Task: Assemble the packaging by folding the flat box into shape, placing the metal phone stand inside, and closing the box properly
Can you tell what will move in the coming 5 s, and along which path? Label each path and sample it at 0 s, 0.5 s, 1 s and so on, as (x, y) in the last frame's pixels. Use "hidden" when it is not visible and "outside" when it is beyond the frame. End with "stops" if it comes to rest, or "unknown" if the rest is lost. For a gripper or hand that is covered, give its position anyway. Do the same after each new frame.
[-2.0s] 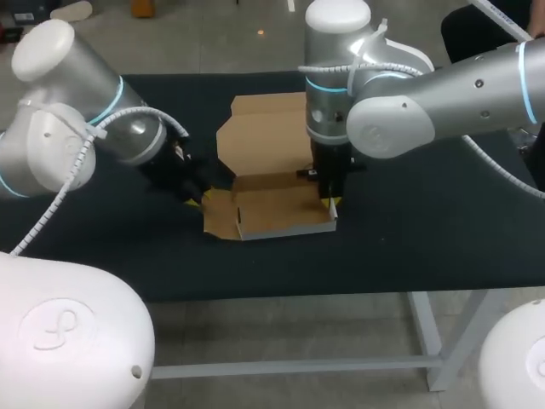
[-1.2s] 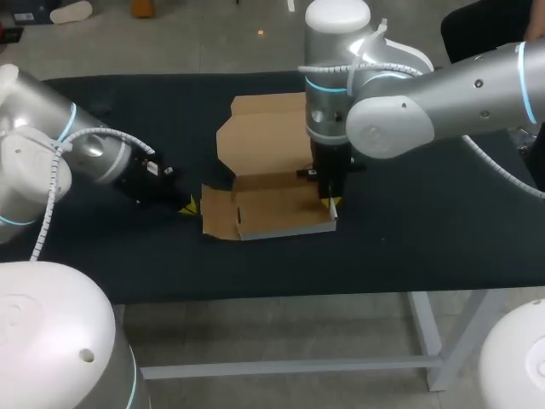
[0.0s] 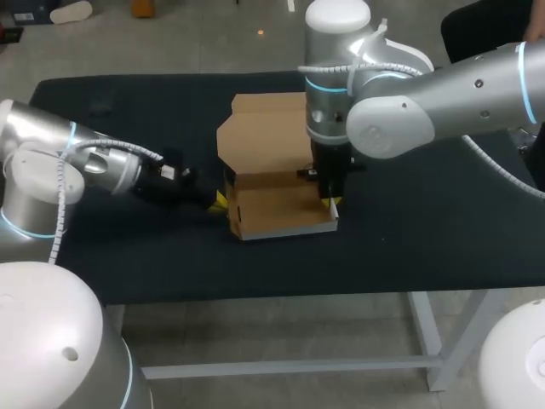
robot's left gripper: (220, 204) (224, 203) (227, 205) (233, 204) (239, 200) (241, 200) (243, 202) (240, 204) (240, 206) (241, 207) (242, 209)

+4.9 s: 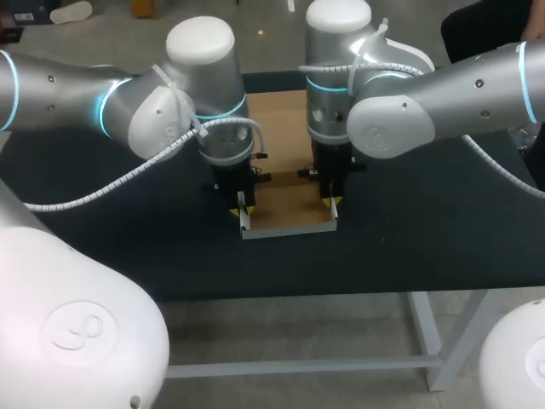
robot's right gripper: (334, 201) (334, 201) (331, 195) (331, 195) (346, 192) (358, 193) (380, 204) (393, 210) stops

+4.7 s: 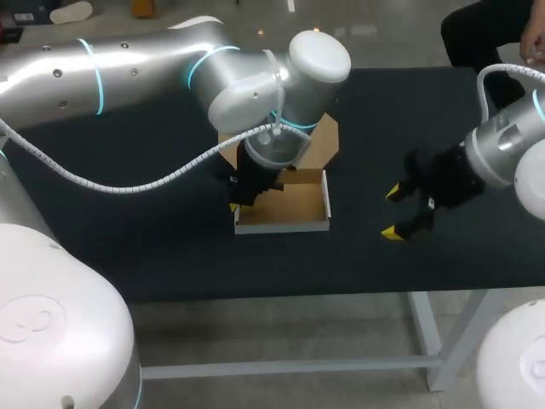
robot's left gripper: (237, 205) (236, 205) (240, 204) (233, 197) (220, 203) (200, 215) (182, 222) (160, 212) (153, 209) (151, 208) (146, 206)
robot's right gripper: (393, 213) (391, 212) (391, 212) (392, 211) (396, 206) (410, 203) (429, 206) (447, 204) (455, 201) (459, 198) (461, 196)

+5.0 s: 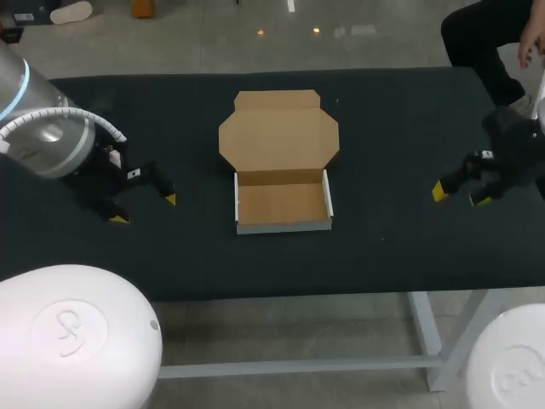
robot's left gripper: (146, 206) (140, 202) (132, 182) (120, 167) (121, 159) (121, 157) (120, 155) (108, 152) (100, 144) (99, 139) (98, 131)

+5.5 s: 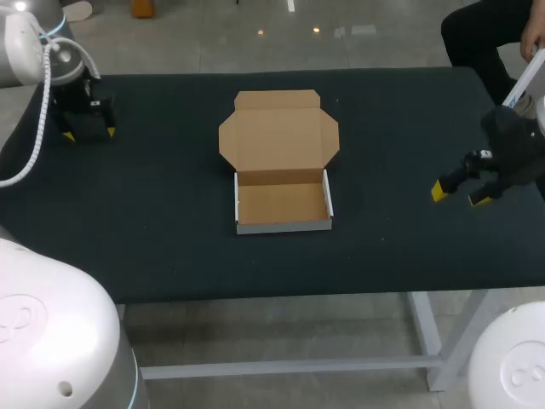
robot's left gripper: (90, 131) (89, 130) (89, 130) (93, 122) (93, 119) (94, 120) (95, 119) (96, 116) (97, 114) (99, 111) (98, 108)

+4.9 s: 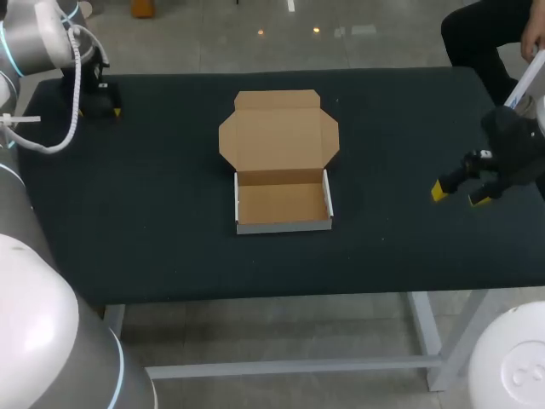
black metal phone stand: (100, 104) (100, 104) (100, 104) (100, 104) (100, 104) (100, 103) (99, 99) (100, 95) (102, 97) (108, 101) (116, 107)
robot's left gripper: (99, 109) (99, 107) (99, 107) (99, 106) (99, 106) (99, 105) (97, 99) (98, 94) (101, 97) (108, 102) (118, 110)
robot's right gripper: (460, 196) (460, 196) (460, 196) (460, 196) (460, 196) (460, 196) (460, 196) (453, 194) (454, 193) (450, 199) (443, 198)

